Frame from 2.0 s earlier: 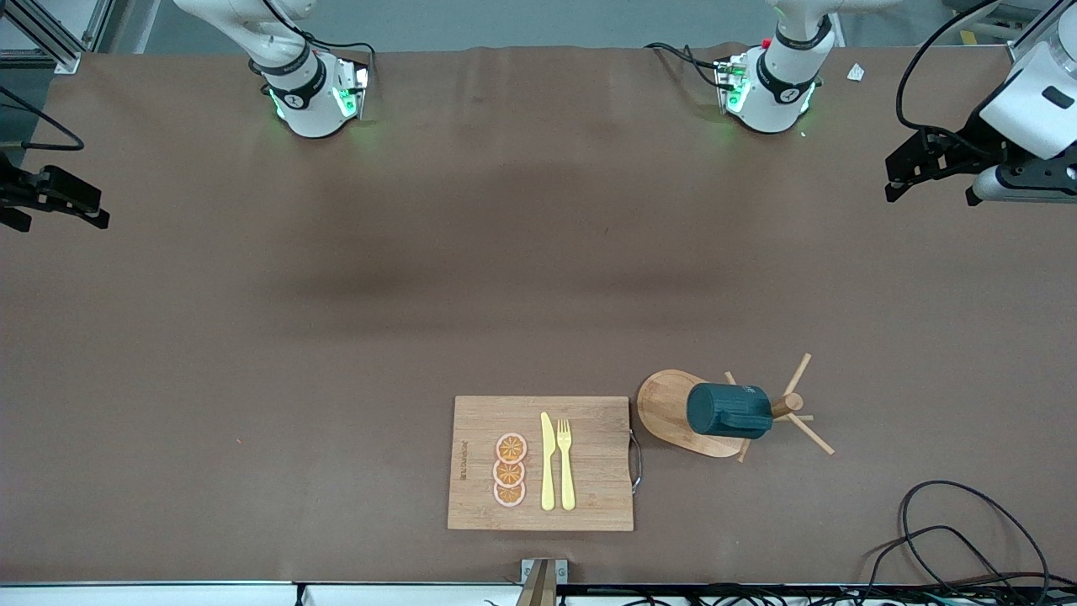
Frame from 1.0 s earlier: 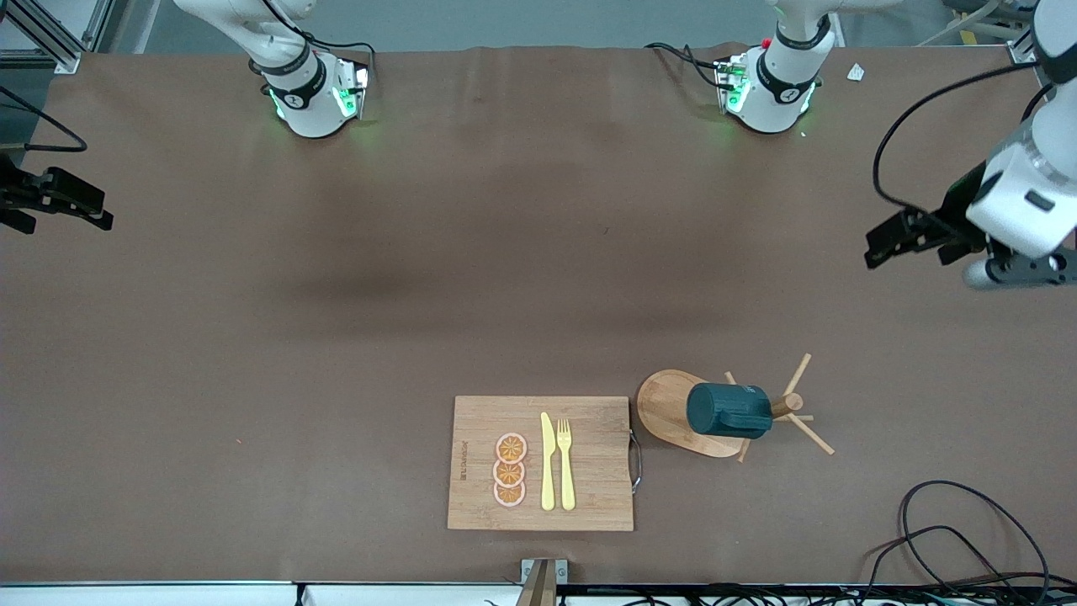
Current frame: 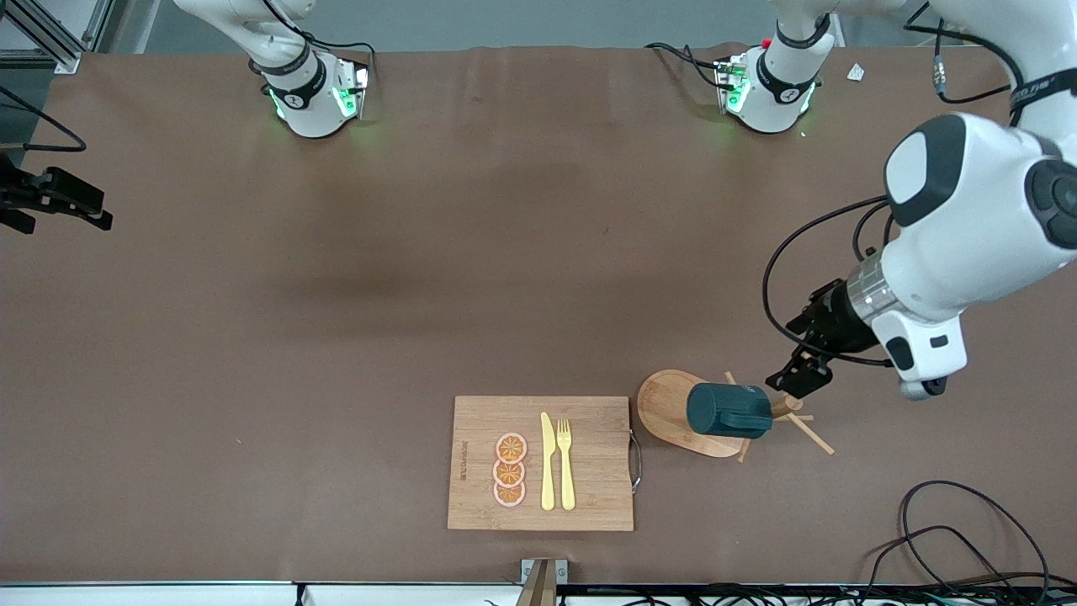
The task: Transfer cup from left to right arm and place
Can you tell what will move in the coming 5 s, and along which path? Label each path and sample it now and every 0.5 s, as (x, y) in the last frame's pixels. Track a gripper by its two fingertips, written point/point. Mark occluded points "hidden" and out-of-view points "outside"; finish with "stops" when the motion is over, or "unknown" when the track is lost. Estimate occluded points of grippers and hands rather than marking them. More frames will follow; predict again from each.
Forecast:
dark teal cup: (729, 411) (729, 411) (729, 412) (729, 415) (729, 419) (728, 420) (727, 422) (708, 412) (638, 372) (568, 333) (503, 304)
robot's left gripper: (772, 384)/(789, 333) (754, 421)/(755, 364) (751, 435)/(746, 377) (744, 444)/(739, 386) (740, 452)/(734, 394) (734, 453)/(728, 396) (724, 450)/(720, 395) (722, 448)/(719, 399) (665, 414)/(673, 366) (537, 333)/(572, 304) (469, 295)/(512, 282)

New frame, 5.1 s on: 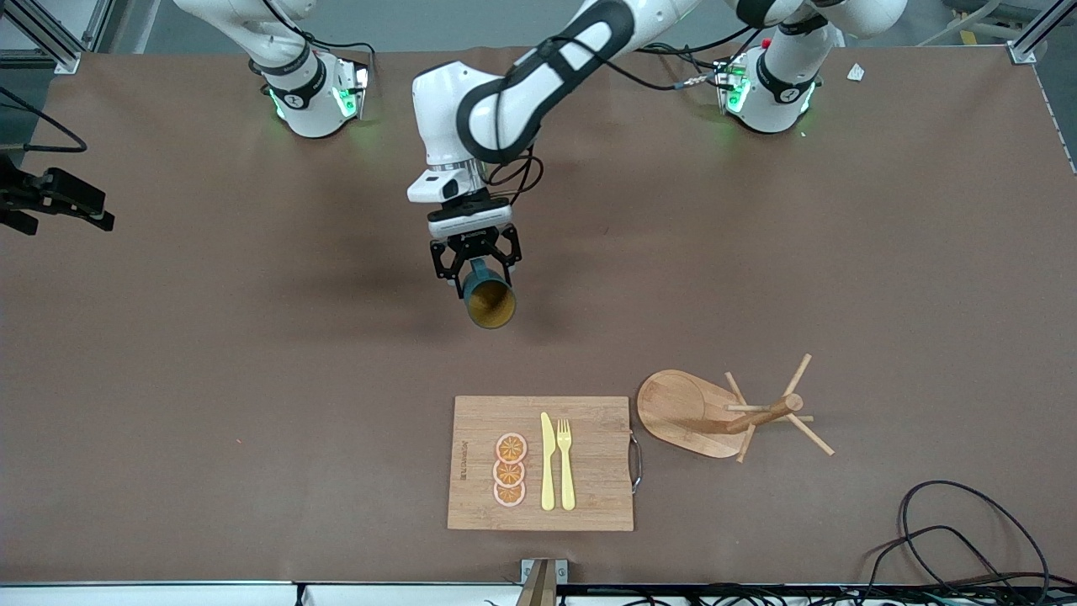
robot's left gripper: (463, 296)/(506, 286) (468, 314)/(506, 310) (473, 310)/(511, 306) (466, 295)/(509, 289) (447, 254)/(491, 245) (465, 241)/(515, 221) (595, 286)/(650, 255) (732, 287)/(794, 263) (834, 232)/(910, 225) (872, 188)/(949, 187) (885, 179)/(961, 179)
robot's right gripper: (38, 228)/(109, 224) (38, 228)/(110, 224) (40, 228)/(112, 224) (40, 228)/(111, 224) (41, 228)/(112, 224) (112, 245)/(177, 241) (204, 269)/(263, 270) (247, 281)/(304, 286) (318, 294)/(369, 305) (382, 287)/(432, 295) (434, 290)/(479, 300)

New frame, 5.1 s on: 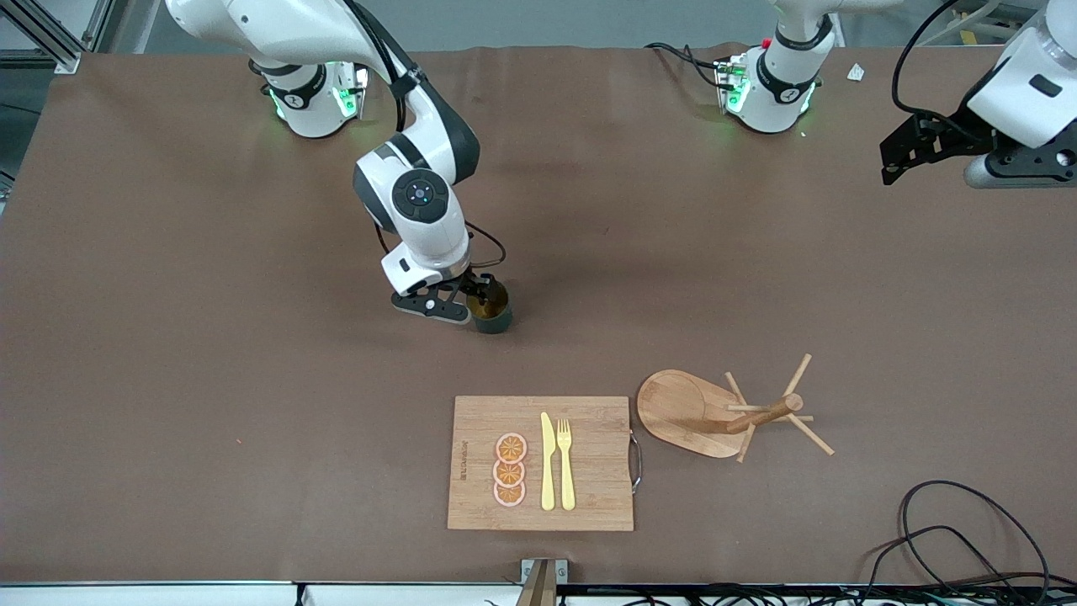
dark teal cup: (490, 306) (490, 306) (490, 306) (490, 307) (481, 309) (457, 308) (421, 308) (373, 307) (328, 303) (290, 296) (265, 292)
robot's right gripper: (435, 290)/(480, 300) (443, 295)/(482, 305) (454, 300)/(479, 306) (466, 303)/(470, 304) (466, 307)/(468, 307) (426, 310)/(429, 309) (401, 321)/(403, 319) (356, 317)/(357, 315) (291, 312)/(292, 310) (255, 305)/(256, 304) (244, 303)/(245, 302)

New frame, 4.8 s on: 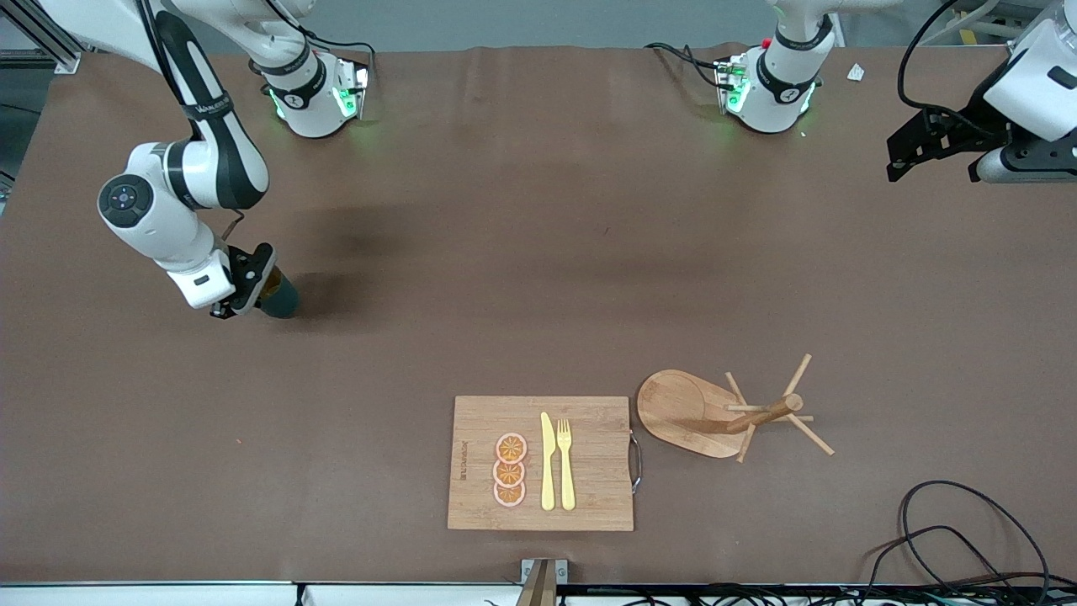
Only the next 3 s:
robot's right gripper: (252, 304)/(253, 302) (238, 303)/(239, 301) (243, 305)/(244, 303) (241, 313)/(254, 293) (206, 313)/(232, 270) (120, 292)/(167, 252) (63, 261)/(125, 239)

